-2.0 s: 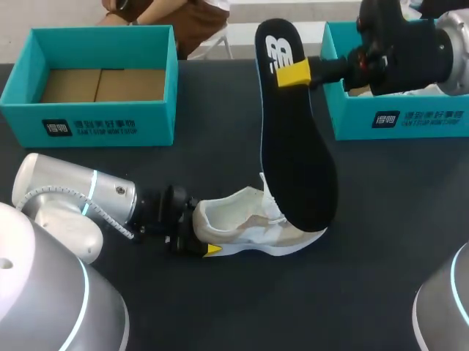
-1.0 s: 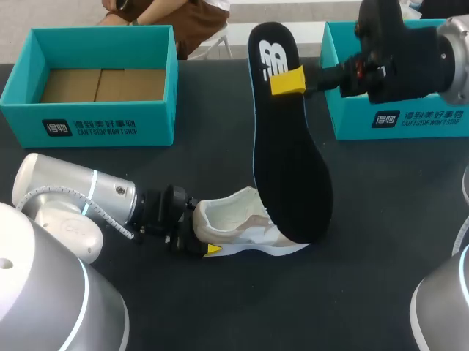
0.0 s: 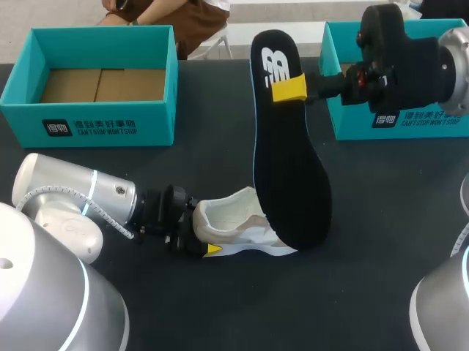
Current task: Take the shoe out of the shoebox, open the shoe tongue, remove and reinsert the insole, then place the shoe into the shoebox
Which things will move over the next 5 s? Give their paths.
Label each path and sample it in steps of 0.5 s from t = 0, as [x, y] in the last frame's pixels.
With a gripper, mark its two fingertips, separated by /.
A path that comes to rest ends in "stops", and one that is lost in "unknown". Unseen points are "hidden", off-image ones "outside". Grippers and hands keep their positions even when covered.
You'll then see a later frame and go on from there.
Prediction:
robot's left gripper: [220, 220]/[220, 250] [219, 220]/[218, 253] [208, 210]/[209, 244] [203, 206]/[203, 239] [199, 200]/[200, 235] [198, 193]/[199, 226] [201, 190]/[199, 221] [202, 191]/[199, 222] [208, 195]/[204, 228] [213, 196]/[212, 228] [222, 189]/[220, 221]

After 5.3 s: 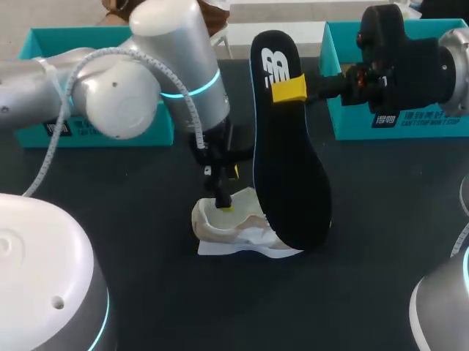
white and beige sneaker: [259, 225] [259, 225] [259, 226] [251, 220] [241, 208] [238, 204] [240, 203] [242, 203] [243, 205] [241, 222] [239, 231]
robot's left gripper: [231, 182]/[228, 212] [245, 196]/[244, 212] [251, 207]/[251, 215] [246, 208]/[246, 209] [246, 194]/[245, 195] [244, 193]/[242, 193] [251, 193]/[250, 193] [248, 195]/[247, 195] [251, 198]/[249, 197] [249, 213]/[247, 213] [249, 223]/[248, 223]

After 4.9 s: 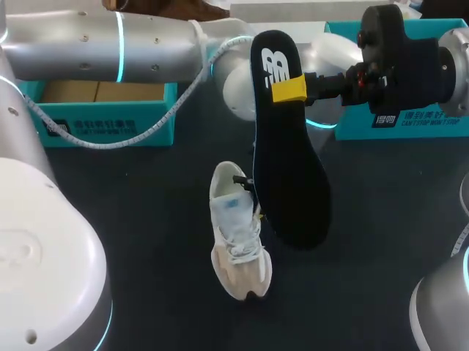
black and blue insole: [289, 147] [289, 147] [289, 147] [289, 147] [290, 141] [293, 131] [304, 133] [313, 129] [318, 126] [316, 125] [310, 122]
robot's left gripper: [248, 222]/[246, 222] [268, 222]/[249, 219] [284, 186]/[244, 189] [280, 152]/[238, 160] [275, 136]/[234, 152] [273, 135]/[235, 154] [272, 136]/[235, 155] [272, 135]/[235, 155] [261, 128]/[233, 153] [251, 123]/[231, 155] [250, 123]/[234, 157]
robot's right gripper: [272, 98]/[272, 98] [272, 98]/[272, 98] [272, 98]/[272, 98] [272, 98]/[272, 98] [272, 98]/[272, 98] [274, 93]/[274, 94] [303, 74]/[303, 75] [307, 80]/[306, 81] [321, 78]/[321, 80] [313, 80]/[313, 81] [307, 75]/[307, 76]

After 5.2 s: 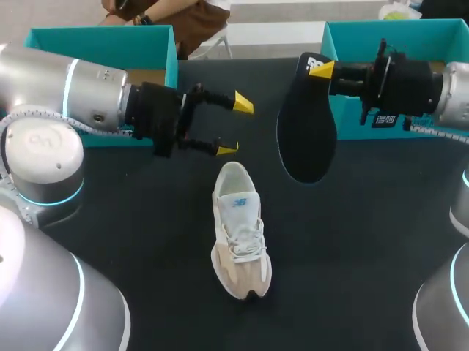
black and blue insole: [308, 121] [294, 130] [282, 137] [274, 136] [261, 135] [249, 135] [244, 132] [238, 129] [243, 130] [246, 131] [247, 129]
robot's left gripper: [251, 114]/[237, 149] [250, 108]/[246, 143] [268, 111]/[267, 141] [277, 120]/[276, 127] [275, 125]/[275, 127] [251, 126]/[251, 128] [233, 122]/[233, 124] [236, 120]/[236, 123] [244, 120]/[245, 123] [246, 122]/[246, 125] [249, 129]/[249, 133]
robot's right gripper: [309, 76]/[309, 78] [299, 99]/[299, 100] [278, 98]/[278, 99] [272, 98]/[272, 100] [272, 92]/[272, 99] [290, 88]/[291, 122] [309, 91]/[309, 129] [315, 100]/[315, 136] [336, 101]/[331, 134] stops

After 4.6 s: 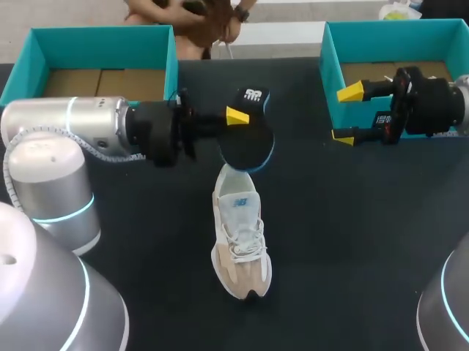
black and blue insole: [247, 132] [247, 129] [249, 118] [249, 112] [248, 118] [255, 125] [251, 136] stops
robot's right gripper: [337, 103]/[332, 136] [337, 103]/[332, 136] [337, 103]/[333, 136] [337, 103]/[333, 136] [337, 103]/[333, 136] [337, 103]/[333, 136] [337, 103]/[333, 136] [336, 105]/[332, 137] [312, 110]/[325, 133] [301, 110]/[325, 130] [286, 116]/[319, 132]

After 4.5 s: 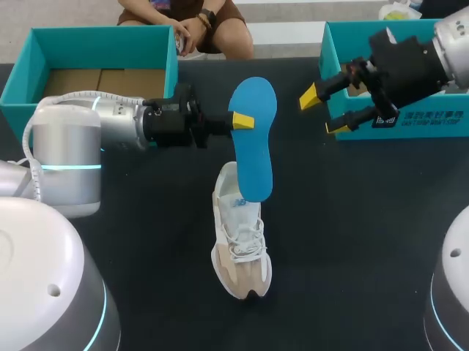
robot's right gripper: [301, 110]/[325, 130] [286, 116]/[319, 132] [251, 114]/[295, 120] [233, 110]/[283, 111] [239, 112]/[291, 104] [231, 112]/[283, 105] [232, 114]/[283, 106] [244, 105]/[295, 99] [281, 110]/[330, 112] [309, 118]/[349, 128] [314, 118]/[340, 138]

